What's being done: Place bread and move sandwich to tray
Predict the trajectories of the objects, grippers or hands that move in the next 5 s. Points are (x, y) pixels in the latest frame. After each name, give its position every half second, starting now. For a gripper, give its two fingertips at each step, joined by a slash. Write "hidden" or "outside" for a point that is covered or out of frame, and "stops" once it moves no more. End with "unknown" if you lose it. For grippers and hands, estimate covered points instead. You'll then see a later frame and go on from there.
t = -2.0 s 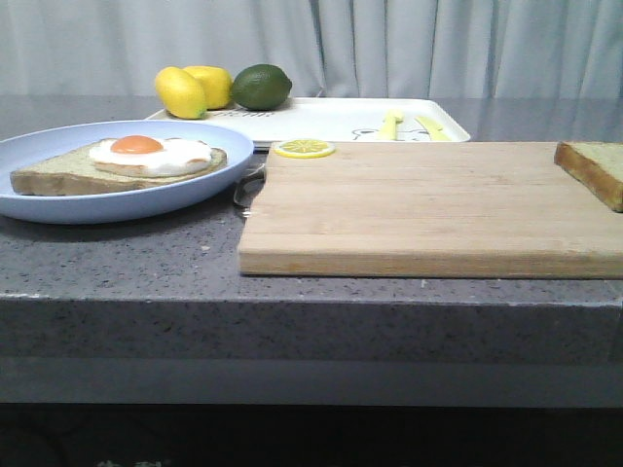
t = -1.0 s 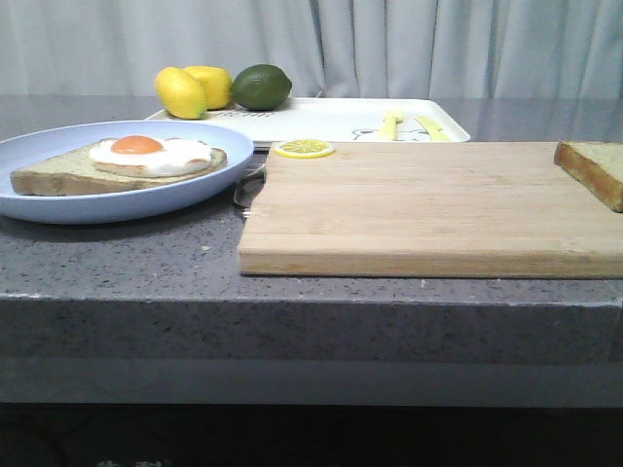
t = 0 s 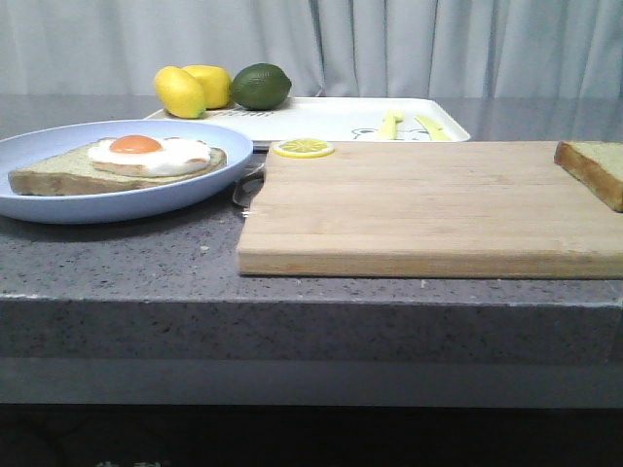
plain bread slice: (619, 171) (619, 171) (619, 171) (619, 171) (619, 171) (619, 171) (611, 163) (620, 138) (458, 21) (227, 34) (151, 65)
robot's right gripper: outside outside outside outside outside outside outside outside outside outside (170, 70)/(179, 85)

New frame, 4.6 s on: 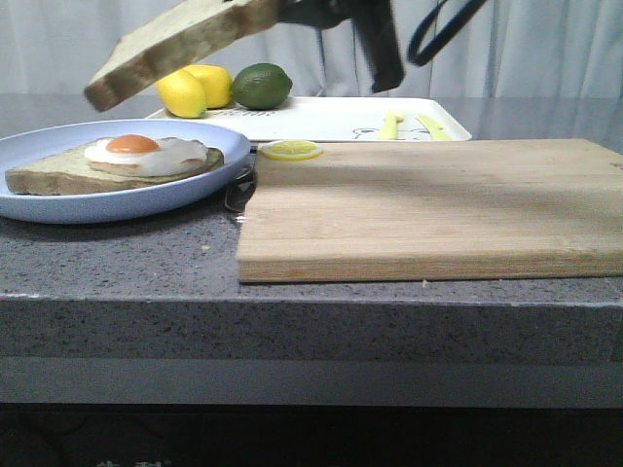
plain bread slice: (185, 41) (144, 70) (103, 100) (78, 132) (78, 139) stops
robot's right gripper: (251, 1)/(259, 20) (179, 76)/(189, 91) (173, 70)/(187, 92) (156, 49)/(180, 91) outside outside outside outside outside stops

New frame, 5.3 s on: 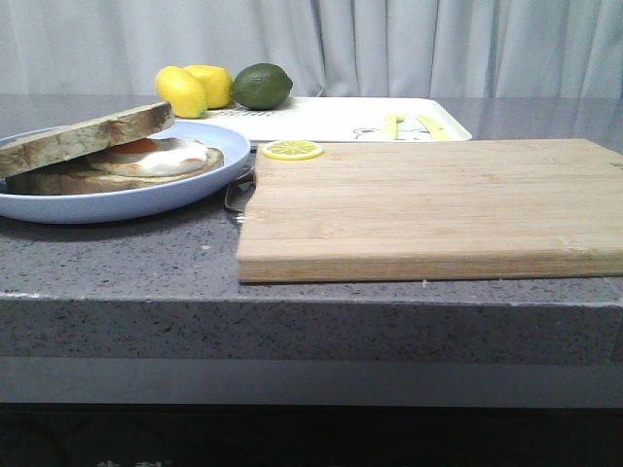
plain bread slice: (78, 140) (77, 140) (68, 139) (54, 123) (59, 50) (76, 1) (185, 37) (232, 61) (249, 72) (262, 82) (268, 86)
light blue plate: (108, 172) (107, 172) (97, 174) (82, 162) (91, 93) (113, 42) (212, 67) (255, 86) (273, 93) (285, 100) (290, 110)
bread slice with fried egg: (115, 168) (113, 169) (104, 170) (88, 159) (94, 90) (117, 38) (217, 64) (260, 84) (277, 94) (290, 104) (294, 109)
robot's left gripper: outside outside outside outside outside outside (148, 63)/(151, 62) (186, 93)/(188, 92) (219, 110)/(221, 109) (218, 108)/(220, 107) (221, 119)/(229, 112)

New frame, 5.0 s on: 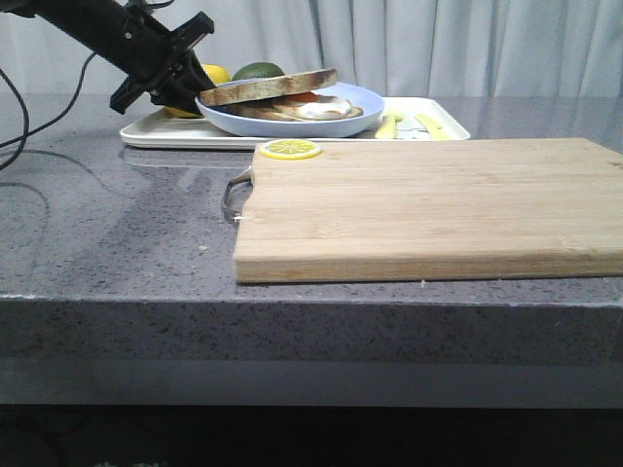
robot's left gripper: (220, 119)/(230, 111) (205, 108)/(229, 89) (214, 55)/(214, 55) outside (75, 27)/(75, 27) outside outside outside outside outside outside

